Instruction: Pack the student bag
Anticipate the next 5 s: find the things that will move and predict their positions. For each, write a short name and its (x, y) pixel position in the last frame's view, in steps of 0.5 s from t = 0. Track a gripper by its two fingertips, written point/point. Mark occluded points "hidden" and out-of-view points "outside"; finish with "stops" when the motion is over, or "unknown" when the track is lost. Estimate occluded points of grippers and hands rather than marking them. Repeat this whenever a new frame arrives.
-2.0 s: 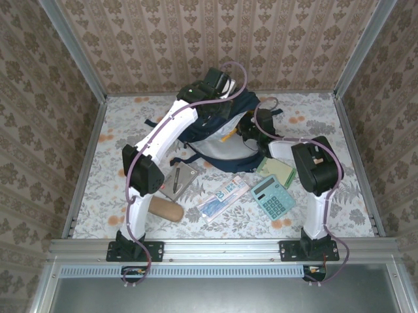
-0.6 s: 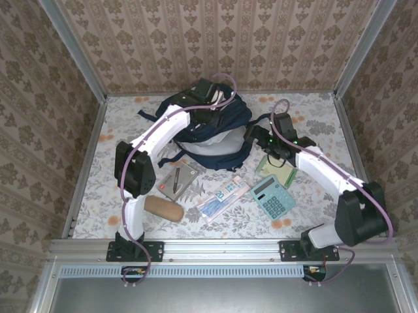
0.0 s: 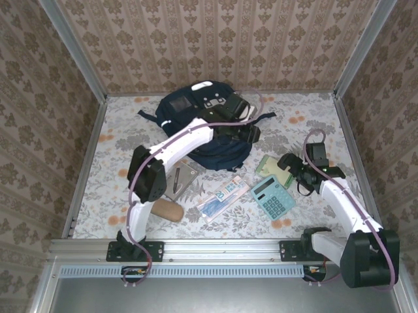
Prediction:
green notepad: (276, 171) (276, 171) (276, 171) (275, 170) (275, 168) (279, 161) (281, 155) (279, 154) (264, 152) (241, 139) (230, 125)
yellow book: hidden hidden hidden hidden hidden hidden hidden hidden hidden (219, 125) (210, 130)
robot's left gripper: (246, 135)/(256, 137) (256, 160)/(263, 162) (258, 166)/(261, 167) (259, 166)/(260, 166) (258, 165)/(260, 165) (254, 164)/(260, 166) (237, 127)/(246, 131) (222, 134)/(231, 142) (226, 132)/(226, 132) (215, 108)/(215, 108) (213, 104)/(213, 104)
robot's right gripper: (282, 164)/(301, 178) (281, 172)/(295, 184) (278, 174)/(291, 185) (276, 168)/(285, 180) (268, 161)/(274, 170) (275, 166)/(277, 169) (282, 157)/(283, 160) (280, 156)/(281, 159) (264, 157)/(265, 159) (237, 137)/(238, 139) (218, 119)/(219, 122)

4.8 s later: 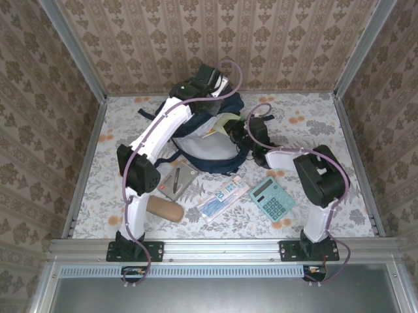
teal calculator: (272, 199) (272, 199) (272, 199) (272, 199) (272, 199) (272, 199) (270, 197) (266, 194) (260, 189) stops
yellow book: (210, 130) (209, 129) (211, 127) (219, 123) stops
robot's right gripper: (224, 125)/(225, 127) (207, 106)/(210, 114) (211, 113)/(221, 128) (239, 145)/(255, 157) (274, 181)/(291, 197) (275, 196)/(291, 215) (275, 200)/(289, 218) (270, 191)/(282, 208) (265, 186)/(277, 202) stops

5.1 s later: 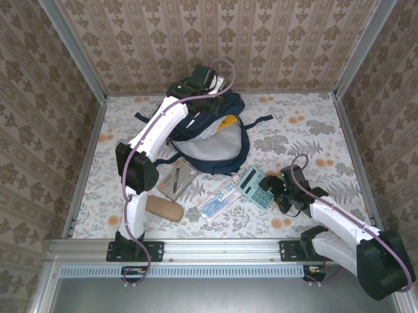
teal calculator: (258, 188) (251, 180) (240, 175) (237, 174) (236, 175) (237, 174) (237, 163) (232, 148) (221, 139) stops
robot's right gripper: (262, 186)/(274, 200) (252, 180)/(264, 193) (249, 169)/(258, 179) (247, 172)/(256, 181) (246, 176)/(251, 180) (249, 172)/(251, 173) (252, 166)/(253, 168) (244, 143)/(246, 146) (229, 140)/(230, 144) (230, 145)/(238, 155) (233, 163)/(243, 171)

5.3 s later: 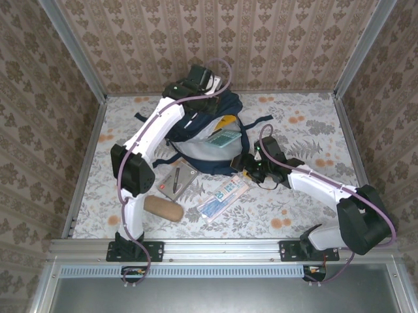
teal calculator: (223, 137) (223, 138) (222, 144) stops
clear pack of blue pens: (223, 199) (223, 199) (223, 199) (223, 199) (223, 199) (223, 199) (223, 199) (249, 195) (256, 194) stops
robot's right gripper: (233, 166)/(243, 173) (221, 137)/(227, 142) (222, 149)/(227, 153) (223, 152)/(229, 157) (227, 152)/(238, 157) (226, 189)/(237, 193) (198, 192)/(209, 194) (224, 191)/(236, 192) (248, 188)/(263, 191) (277, 189)/(290, 195) (277, 185)/(288, 192)

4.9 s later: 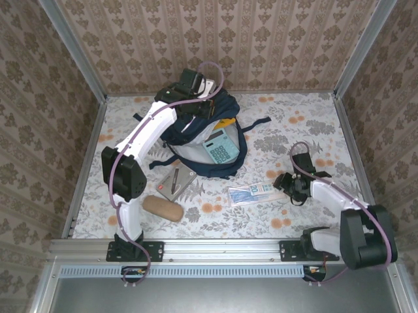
teal calculator: (221, 146) (221, 146) (221, 146) (221, 146) (222, 145) (225, 143) (226, 142) (225, 140) (225, 138) (226, 139) (228, 142)
clear pack of blue pens: (257, 193) (253, 188) (260, 164) (241, 140) (227, 138) (234, 146) (246, 153) (252, 160) (251, 160) (250, 158) (255, 157)
robot's right gripper: (277, 186)/(288, 193) (279, 187)/(279, 187) (276, 158)/(276, 158) (250, 128)/(250, 128) (215, 111)/(215, 111) (236, 145)/(236, 145) (251, 157)/(252, 157) (261, 171)/(271, 179) (258, 171)/(267, 178) (259, 164)/(266, 173) (258, 168)/(261, 172)

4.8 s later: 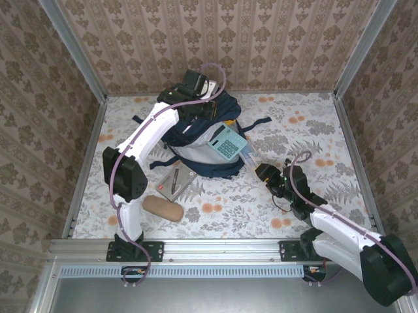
clear pack of blue pens: (250, 158) (263, 155) (261, 158) (258, 154) (246, 148) (208, 138) (193, 138) stops
robot's left gripper: (213, 112)/(213, 112) (213, 112)/(213, 112) (213, 110)/(213, 110) (212, 110)/(212, 110) (209, 104)/(209, 104) (212, 102)/(212, 102) (212, 102)/(212, 102) (212, 103)/(212, 103) (211, 104)/(211, 104) (208, 104)/(208, 104) (206, 105)/(206, 105)
robot's right gripper: (257, 168)/(264, 176) (265, 166)/(265, 166) (268, 170)/(268, 170) (266, 166)/(266, 166) (259, 159)/(259, 159) (215, 145)/(215, 145) (190, 133)/(200, 142) (200, 142)/(213, 150) (176, 192)/(193, 187) (166, 217)/(181, 201) (169, 221)/(178, 208)

